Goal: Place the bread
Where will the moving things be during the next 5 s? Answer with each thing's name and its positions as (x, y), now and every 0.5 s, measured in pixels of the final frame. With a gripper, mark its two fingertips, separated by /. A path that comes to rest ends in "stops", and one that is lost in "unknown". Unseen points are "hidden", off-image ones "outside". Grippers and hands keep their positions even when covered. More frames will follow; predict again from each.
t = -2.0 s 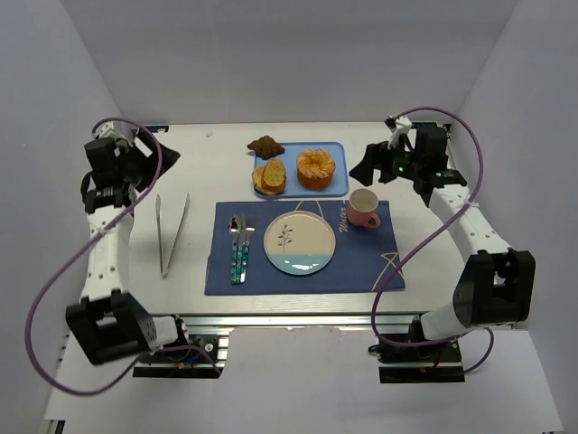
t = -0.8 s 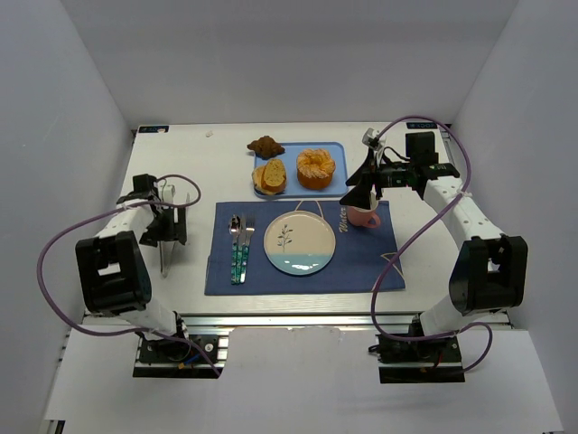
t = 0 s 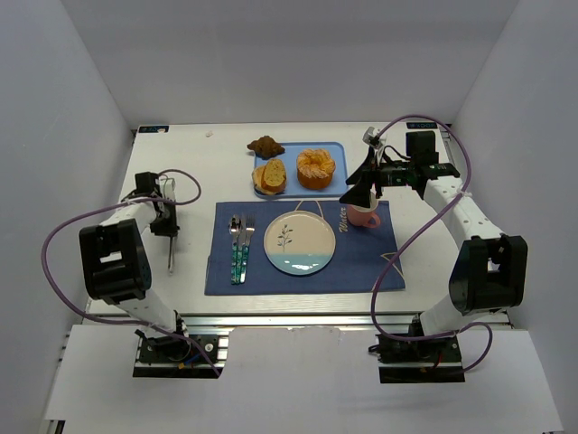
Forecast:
metal tongs: (171, 227) (183, 186) (195, 166) (216, 152) (225, 150) (230, 151) (233, 155) (236, 155) (242, 154) stops
robot's left gripper: (172, 234)/(176, 234) (183, 192)/(194, 188) (190, 180)/(201, 173) (217, 157)/(226, 150) (223, 159)/(231, 150) (230, 162)/(236, 152) (234, 167)/(239, 156) (237, 166)/(242, 154) (244, 165)/(248, 153) (250, 164)/(251, 159) (251, 159)/(252, 155)

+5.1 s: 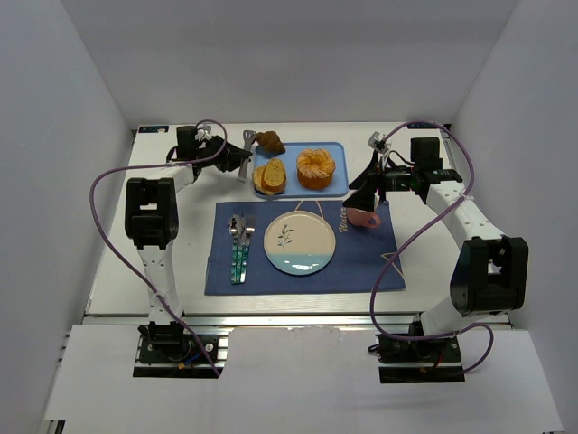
metal tongs: (247, 154) (245, 146) (247, 203) (257, 253) (256, 252) (246, 219) (238, 183) (244, 172) (244, 177) (248, 181) (249, 181)
brown croissant: (269, 142) (271, 128) (287, 179) (299, 242) (299, 252) stops
robot's left gripper: (251, 158)/(252, 155) (250, 149)/(251, 146) (251, 203)/(252, 200) (262, 264)/(264, 261) (258, 262)/(263, 257) (250, 230)/(258, 226) (233, 185)/(242, 181) (242, 179)/(251, 176) (241, 183)/(251, 181) (247, 188)/(254, 187) (251, 187)/(254, 186)

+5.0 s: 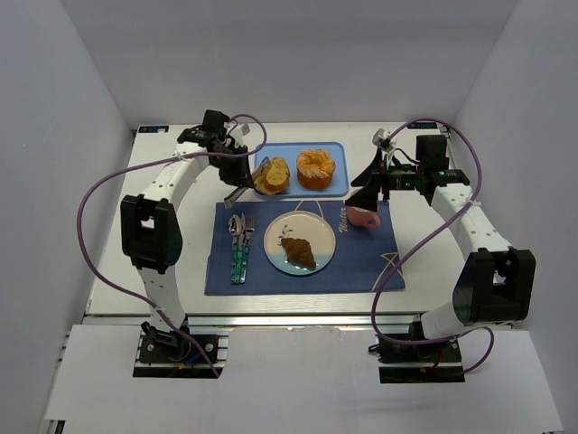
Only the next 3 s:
metal tongs: (248, 181) (254, 187) (252, 234) (247, 229) (207, 205) (181, 218) (173, 224)
bread slice: (278, 173) (289, 175) (294, 226) (294, 232) stops
robot's left gripper: (251, 187)/(254, 186) (257, 194)/(259, 194) (256, 242)/(259, 242) (250, 235)/(260, 234) (215, 210)/(217, 209) (170, 241)/(181, 241) (155, 231)/(181, 229)

